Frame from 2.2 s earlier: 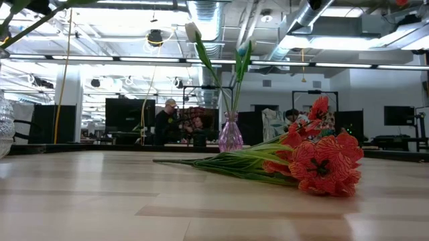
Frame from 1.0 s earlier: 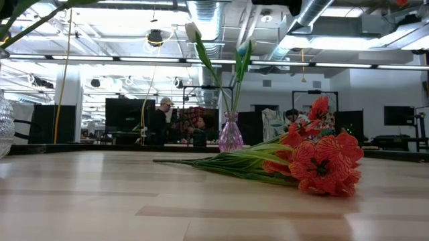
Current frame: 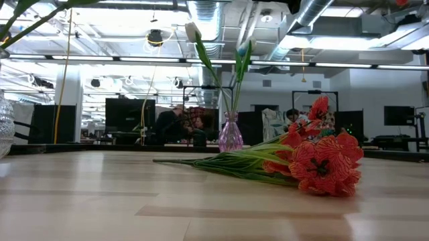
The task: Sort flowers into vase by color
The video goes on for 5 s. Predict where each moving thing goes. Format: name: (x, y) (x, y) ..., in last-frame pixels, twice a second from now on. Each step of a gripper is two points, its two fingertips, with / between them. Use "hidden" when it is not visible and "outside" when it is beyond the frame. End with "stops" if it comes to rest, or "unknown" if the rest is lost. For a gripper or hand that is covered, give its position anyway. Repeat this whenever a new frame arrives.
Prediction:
green leafy flower stem: (42, 20) (42, 20) (43, 20) (29, 18) (17, 14) stops

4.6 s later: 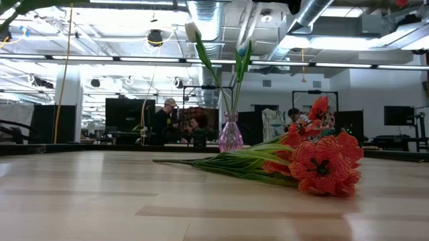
orange flower bunch: (290, 159) (290, 159) (290, 159) (290, 159) (290, 159) (290, 159) (290, 159) (290, 159) (294, 155) (316, 121) (327, 77)
robot's left gripper: outside outside outside (216, 34)/(211, 25) (220, 79)/(214, 73) (225, 102)/(212, 97) (229, 134)/(209, 132) (225, 168)/(204, 170) (221, 174)/(214, 176) (250, 149)/(250, 149) (298, 86)/(298, 86)
robot's right gripper: outside/(252, 1) outside/(252, 0) outside/(252, 1) outside/(253, 2) outside outside outside outside outside outside outside

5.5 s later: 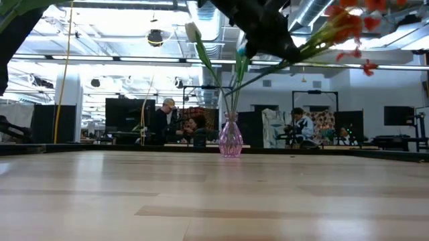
orange flower bunch: (325, 39) (322, 11) (315, 3) (312, 4) (311, 4) (313, 5) (315, 5) (330, 6) (364, 8) (398, 9) (402, 7)
robot's left gripper: (299, 60)/(299, 60) (305, 27)/(305, 27) outside outside outside outside outside outside (320, 0)/outside (319, 4)/outside (317, 8)/outside

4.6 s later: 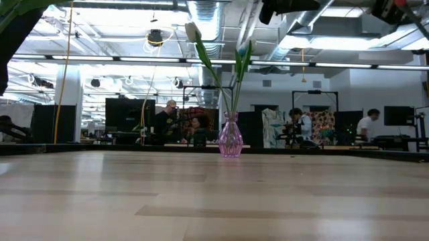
orange flower bunch: (405, 9) (401, 6) (397, 3) (395, 2) (395, 2) (395, 2) (395, 2) (395, 3) (406, 5) (414, 10) (409, 7)
robot's right gripper: outside outside outside outside outside outside (399, 2)/(398, 5) (409, 7)/(407, 10) (400, 6)/(399, 9) (382, 6)/(381, 10) (398, 12)/(395, 15)

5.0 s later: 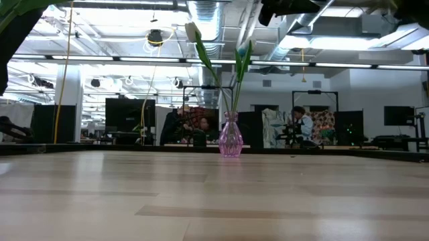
orange flower bunch: (409, 7) (404, 5) (398, 5) (392, 5) (385, 3) (387, 3) stops
robot's left gripper: (318, 7)/outside (319, 6)/outside (319, 6)/outside (319, 6)/outside (319, 6)/outside (319, 6)/outside (319, 5)/outside outside outside outside (141, 5)/(141, 5)
robot's right gripper: (398, 12)/(395, 15) (407, 24)/(404, 27) (410, 23)/(405, 28) outside outside outside outside/(419, 4) outside outside outside outside

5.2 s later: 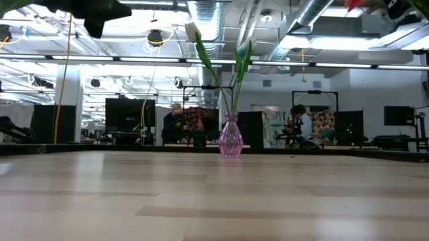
robot's left gripper: (133, 12)/(133, 12) (125, 36)/(125, 36) (126, 38)/(126, 38) (126, 39)/(126, 39) (127, 45)/(127, 45) (128, 56)/(128, 56) (128, 54)/(128, 54) (128, 53)/(128, 53) (128, 56)/(128, 56) (123, 53)/(123, 53) (112, 55)/(112, 55)
robot's right gripper: outside outside outside outside outside (360, 1)/(360, 2) (347, 26)/(346, 27) (341, 60)/(340, 61) stops

